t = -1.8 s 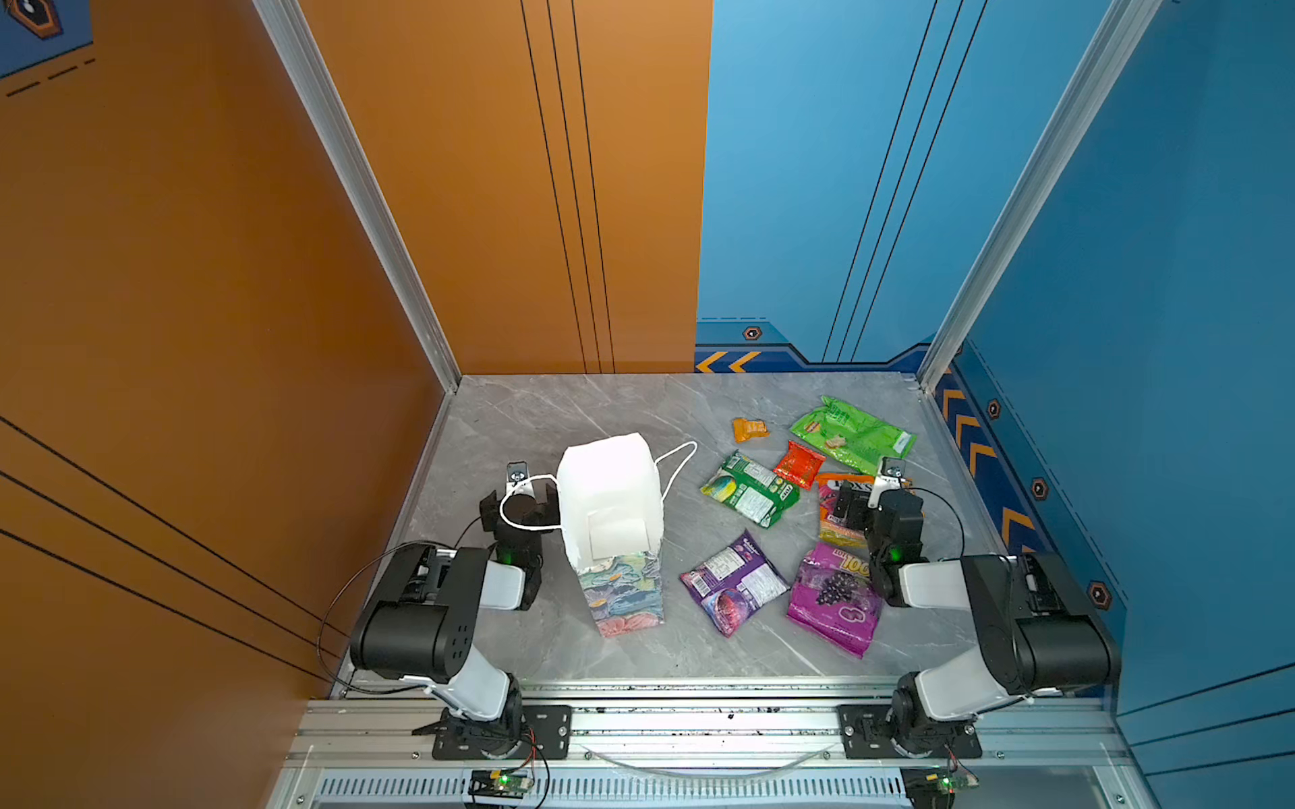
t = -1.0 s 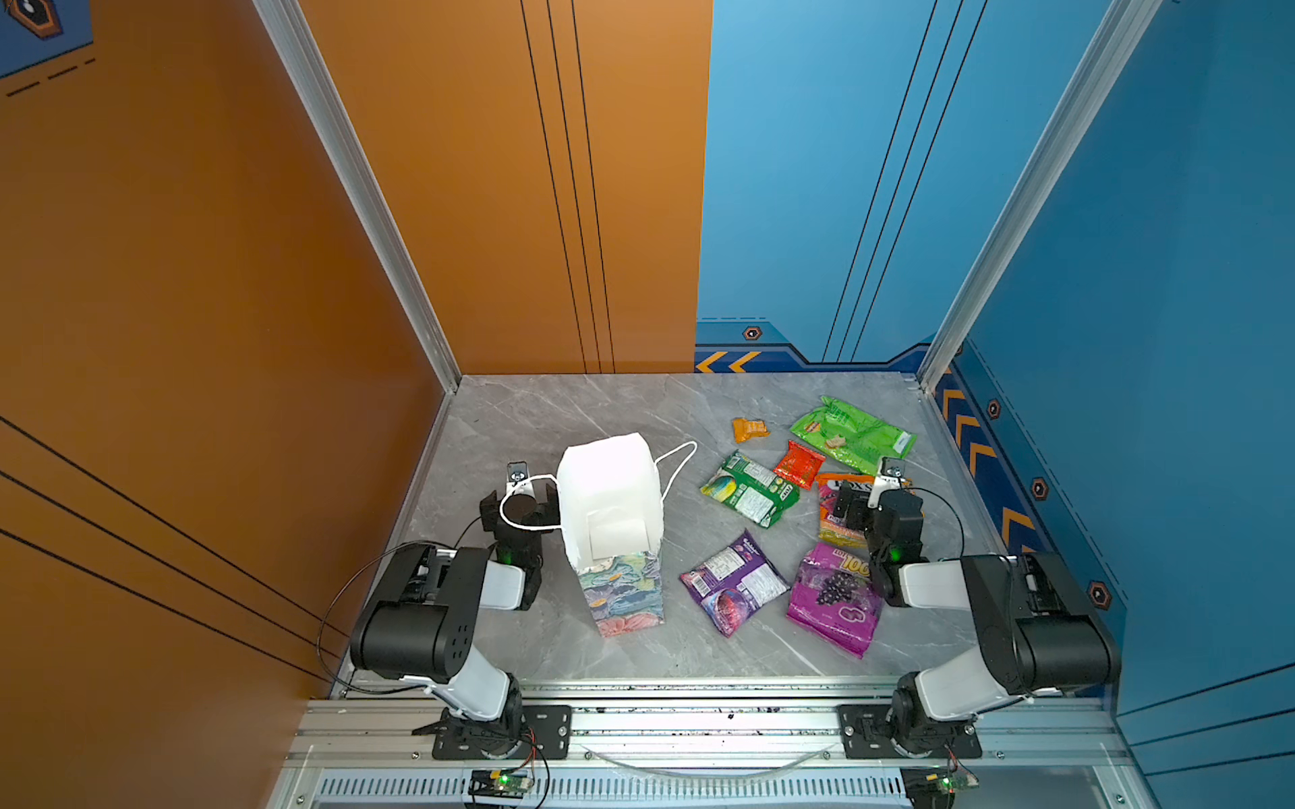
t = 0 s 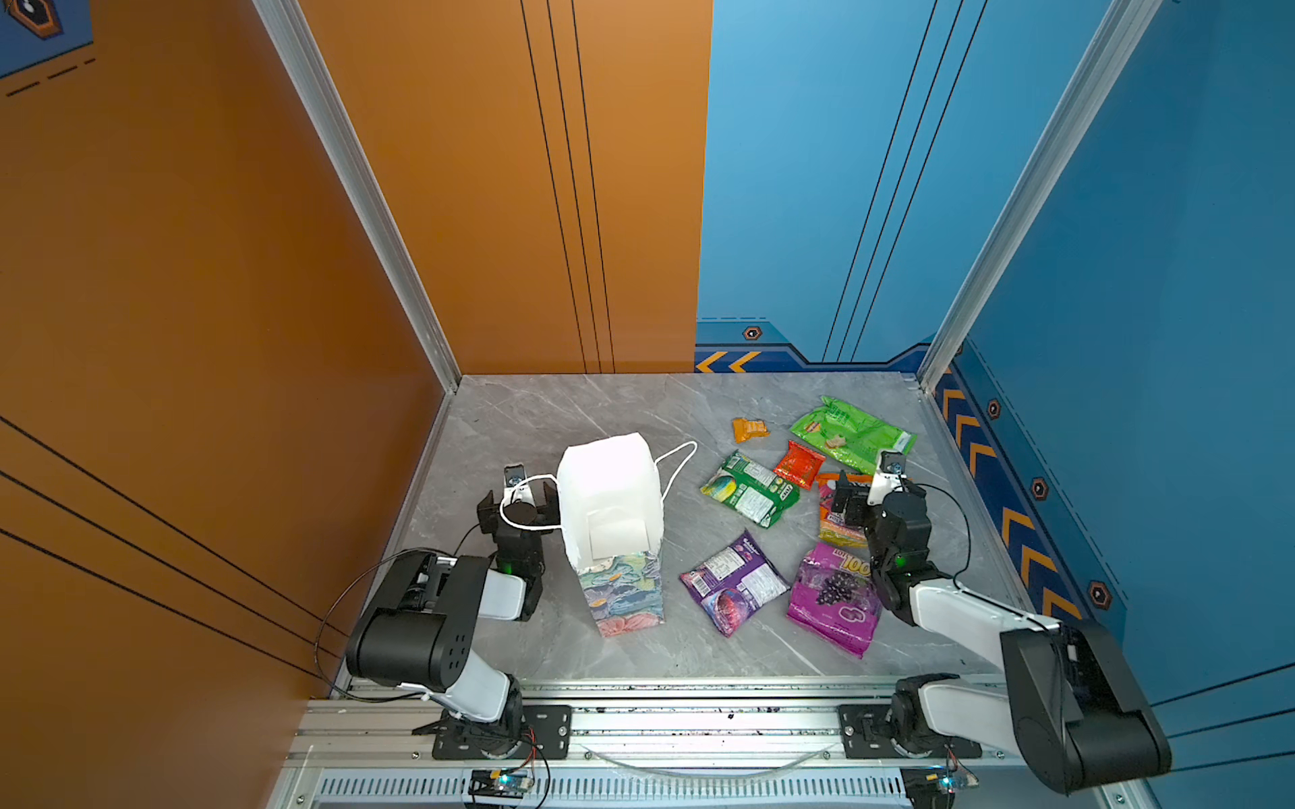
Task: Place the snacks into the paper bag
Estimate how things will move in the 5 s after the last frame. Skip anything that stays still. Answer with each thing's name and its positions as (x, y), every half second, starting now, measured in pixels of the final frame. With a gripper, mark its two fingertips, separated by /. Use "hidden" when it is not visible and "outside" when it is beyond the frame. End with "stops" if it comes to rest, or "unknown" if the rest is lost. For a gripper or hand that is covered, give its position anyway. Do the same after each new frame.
patterned paper bag with white handles: (613, 532) (613, 532) (617, 532) (614, 532) (613, 532) (613, 532) (618, 531) (617, 524) (616, 487) (621, 443) (622, 440)
robot's left gripper: (502, 487)/(550, 480) (479, 487)/(531, 469) (430, 526)/(470, 483) (420, 506)/(452, 462) (457, 509)/(504, 477) (547, 551)/(601, 540) (552, 534)/(591, 526) (568, 509)/(578, 507) (573, 464)/(573, 463) (581, 431)/(582, 431) (577, 435)/(577, 435)
robot's right gripper: (842, 474)/(896, 478) (848, 462)/(902, 469) (874, 461)/(918, 485) (863, 468)/(906, 492) (853, 472)/(899, 493) (844, 474)/(892, 494) (840, 481)/(889, 499) (837, 478)/(888, 496) (820, 479)/(872, 498) (853, 442)/(897, 470) (796, 414)/(837, 423)

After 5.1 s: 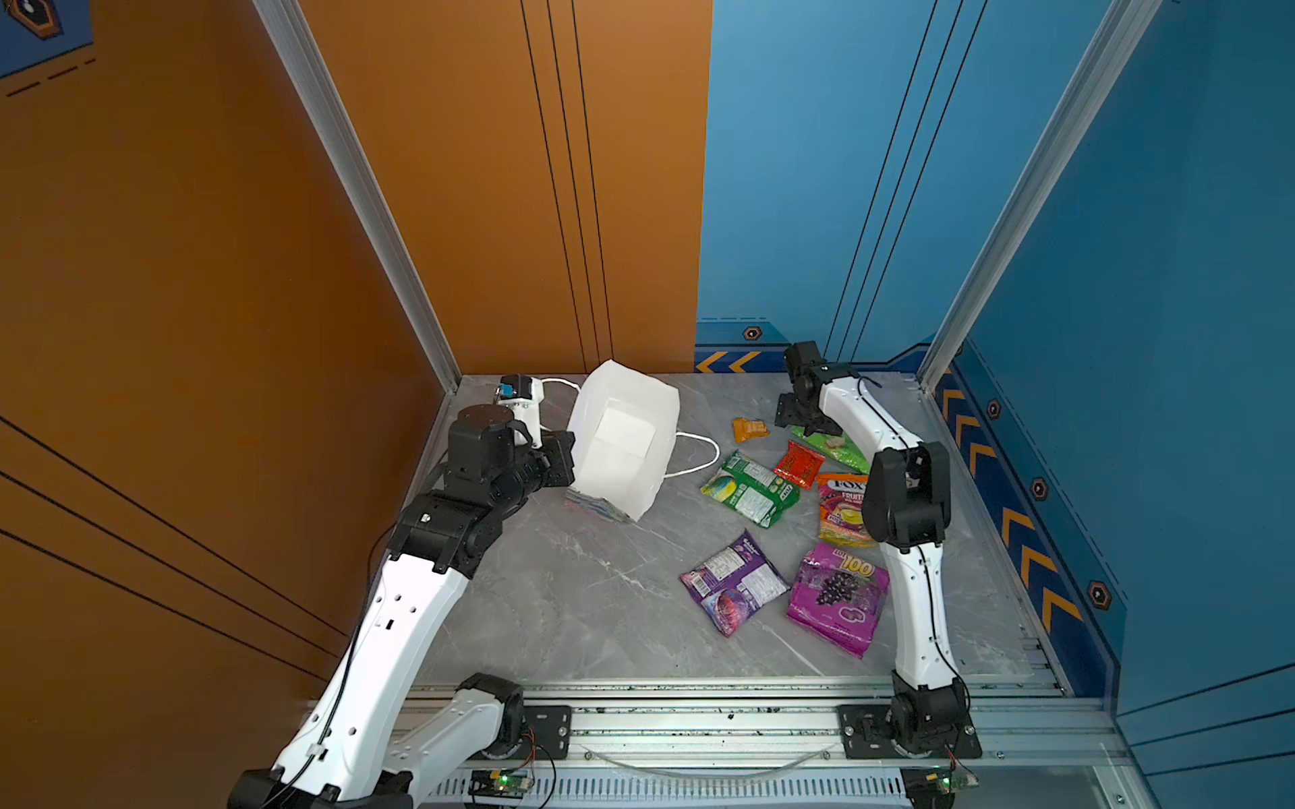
patterned paper bag with white handles: (621, 441) (619, 433) (616, 431) (620, 443) (617, 459) (607, 471) (607, 462) (603, 453) (625, 456) (640, 462) (645, 465)
large light green chip bag: (846, 439) (849, 433) (856, 431) (854, 432) (838, 430) (814, 422) (787, 380) (774, 320) (698, 361) (666, 369) (677, 346)
robot's left gripper: (576, 435)/(576, 435) (574, 433)/(574, 433) (573, 431)/(573, 431) (578, 432)/(578, 432) (577, 445)/(577, 445) (572, 447)/(572, 447) (570, 443)/(570, 443) (569, 430)/(569, 430) (598, 429)/(599, 429) (616, 439)/(616, 439) (615, 441)/(615, 441)
robot's right gripper: (790, 420)/(829, 427) (785, 429)/(824, 422) (797, 431)/(826, 423) (816, 437)/(817, 436) (831, 408)/(832, 408) (822, 397)/(824, 397) (790, 367)/(791, 367) (764, 307)/(765, 307) (689, 310)/(690, 309) (644, 335)/(646, 335) (662, 308)/(663, 308)

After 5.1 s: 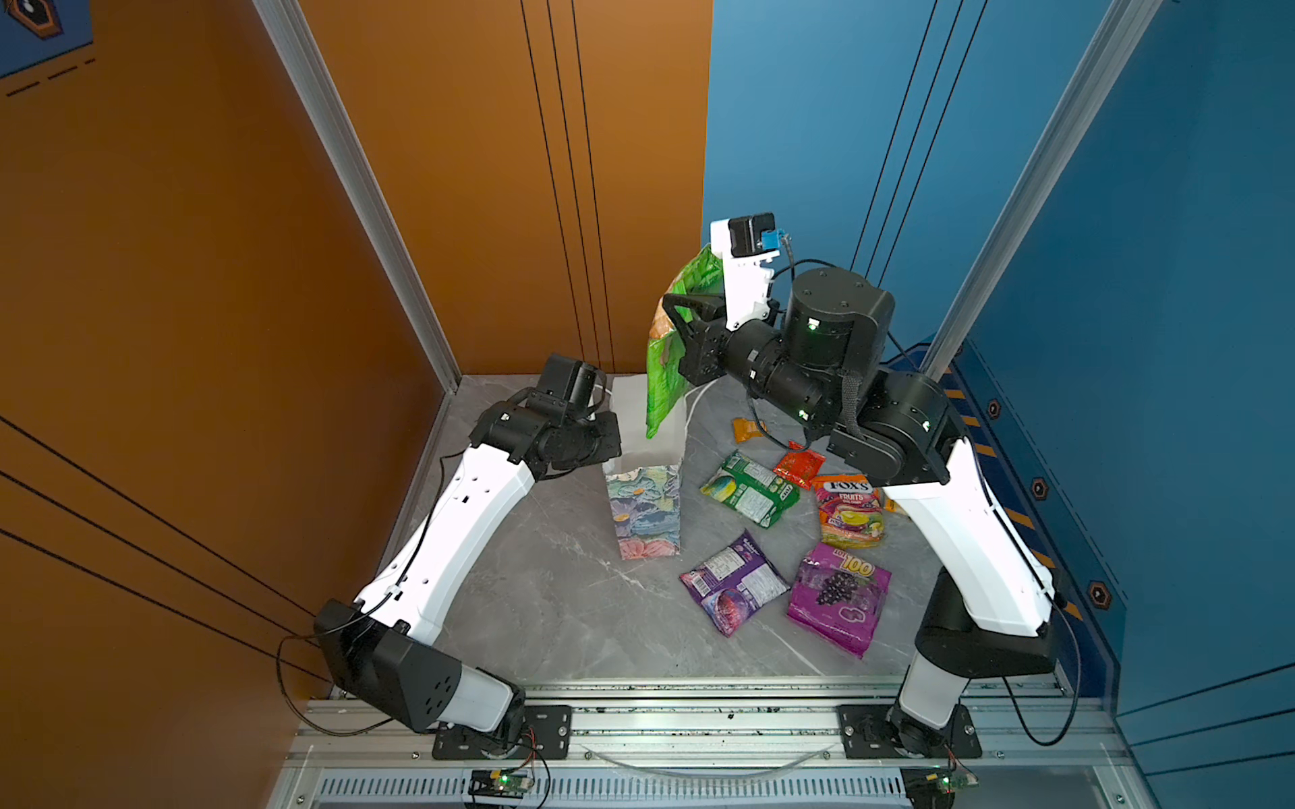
patterned paper bag with white handles: (645, 465) (649, 469) (627, 469) (608, 468) (596, 465) stops
large light green chip bag: (682, 338) (663, 364) (651, 403) (639, 436) (629, 458) (623, 465) hidden hidden (617, 465) stops
robot's left gripper: (617, 442)/(617, 442) (621, 442)/(621, 442) (610, 441)/(610, 441) (568, 442)/(568, 442) (561, 440)/(561, 440) stops
robot's right gripper: (666, 301)/(668, 300) (650, 324)/(652, 324) (630, 384)/(631, 383) (633, 405)/(634, 405) (631, 423)/(633, 423) (624, 431)/(626, 431) (618, 446)/(620, 446) (619, 445)/(637, 442) (644, 427)/(671, 420) (780, 458)/(818, 462) (831, 546)/(883, 572)

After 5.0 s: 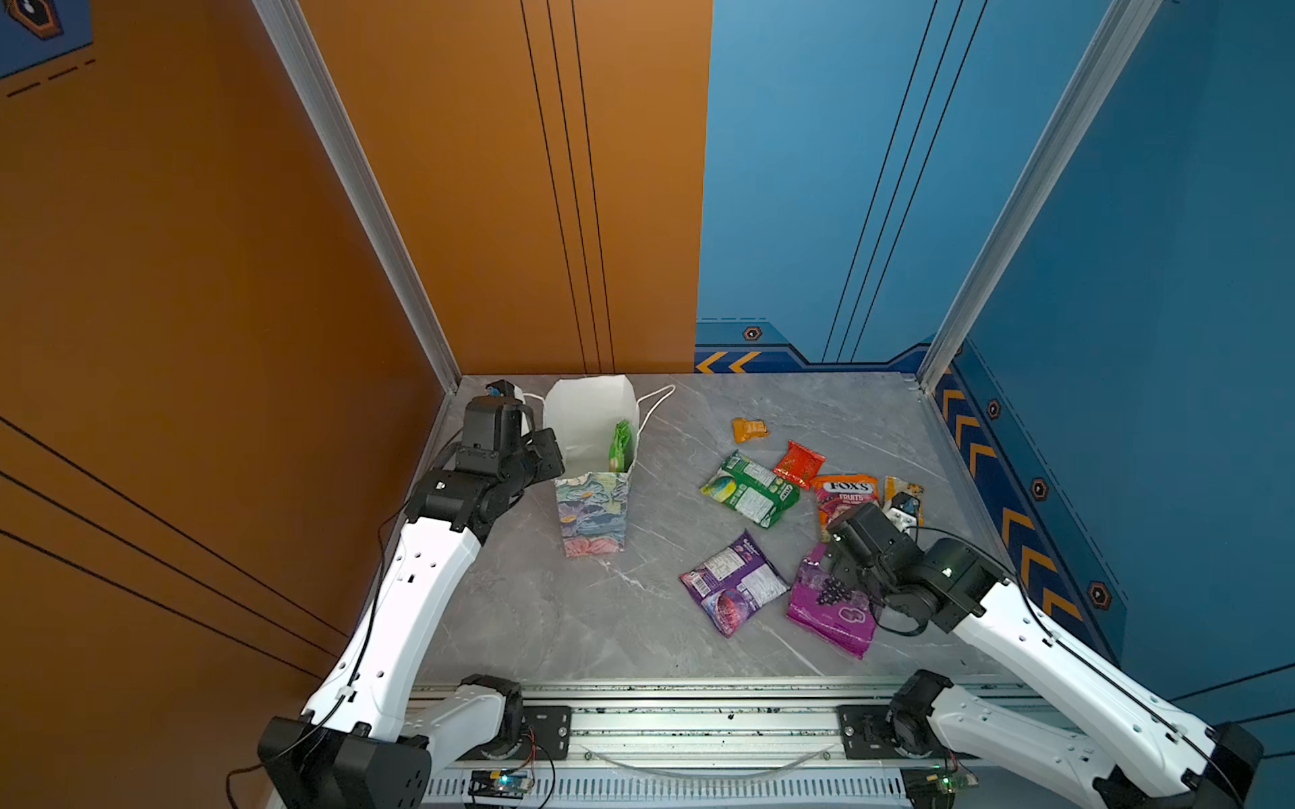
magenta grape candy bag: (838, 597) (838, 597) (815, 582) (788, 562) (789, 560) (788, 560) (782, 560) (780, 555) (789, 542) (798, 520) (789, 485)
purple and white snack bag: (732, 582) (732, 582) (719, 579) (702, 574) stops
robot's right gripper: (832, 550)/(885, 577) (835, 598)/(887, 635) (776, 591)/(821, 626) (759, 564)/(810, 588) (800, 537)/(848, 553) (801, 542)/(839, 556) (802, 551)/(816, 556) (809, 547)/(809, 548) (811, 528)/(812, 529) (816, 509)/(817, 510) (804, 473)/(805, 474)

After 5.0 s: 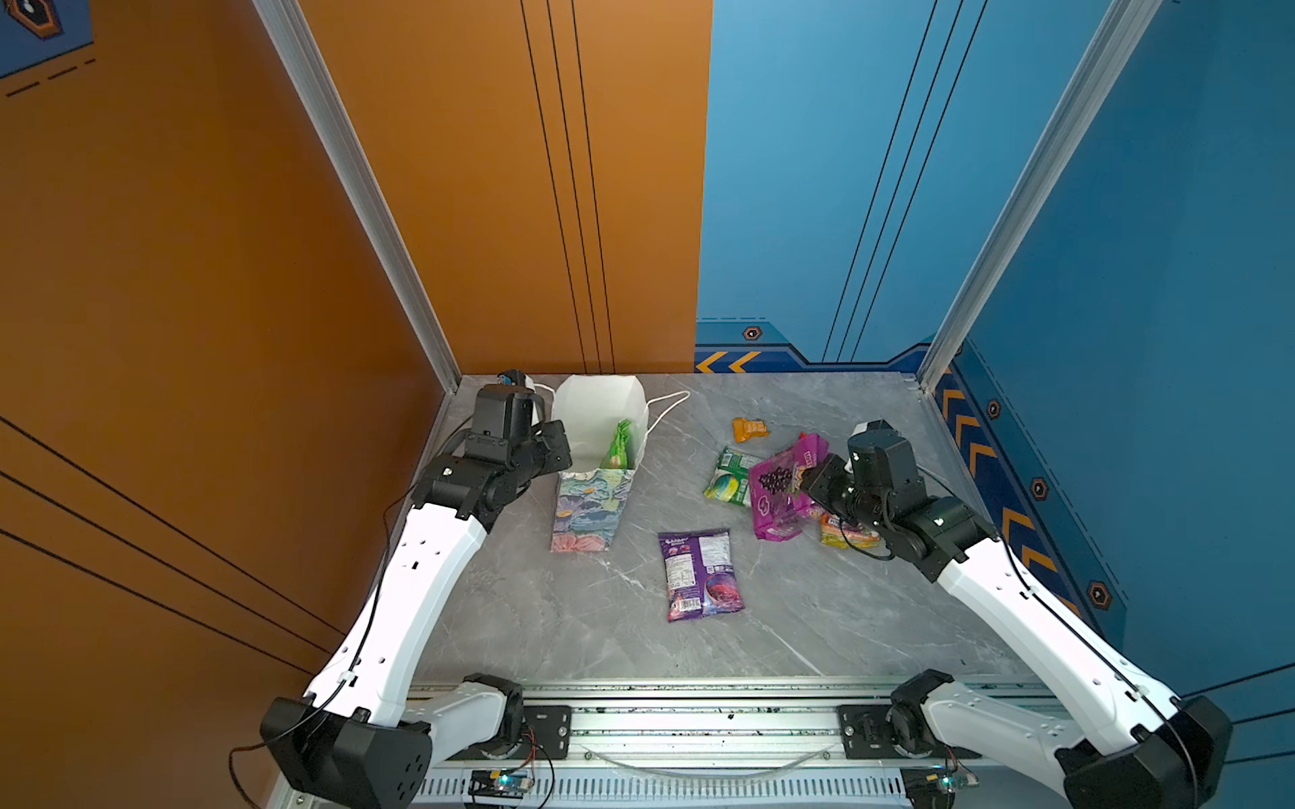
magenta grape candy bag: (789, 485) (783, 459) (773, 402) (702, 346) (643, 385) (621, 412) (612, 425) (603, 437) (596, 448) (595, 457) (595, 469)
robot's right gripper: (804, 473)/(805, 474) (801, 446)/(802, 446) (788, 388)/(789, 389) (719, 332)/(720, 333) (647, 368)/(648, 369) (640, 397)/(640, 398) (614, 409)/(615, 409) (595, 417)/(596, 417) (589, 427)/(590, 427) (589, 438)/(590, 438) (588, 448)/(589, 448)

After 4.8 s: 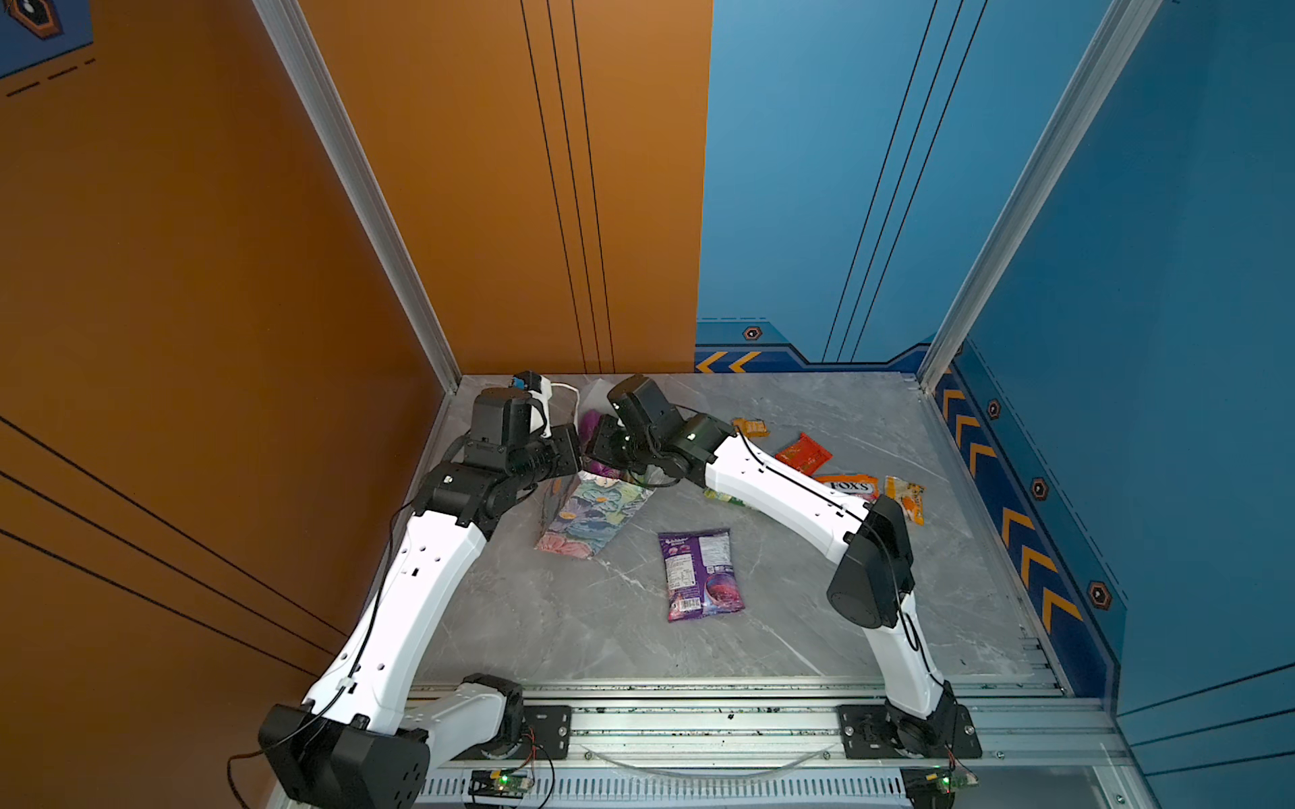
magenta grape candy bag: (595, 463) (595, 478) (595, 488) (595, 491) (592, 491) (587, 491) stops
robot's left gripper: (583, 437)/(583, 437) (584, 437)/(584, 437) (578, 437)/(579, 437) (572, 436)/(572, 436) (573, 436)/(573, 436) (572, 438)/(572, 438) (566, 443)/(566, 443) stops
robot's right gripper: (588, 445)/(589, 446) (585, 449)/(589, 451) (578, 431)/(596, 438) (624, 378)/(652, 388) (732, 420)/(767, 430) (768, 481)/(813, 497) (774, 530)/(822, 551) (848, 496)/(896, 522) (819, 508)/(863, 532) (766, 510)/(811, 528) (837, 477)/(880, 503)

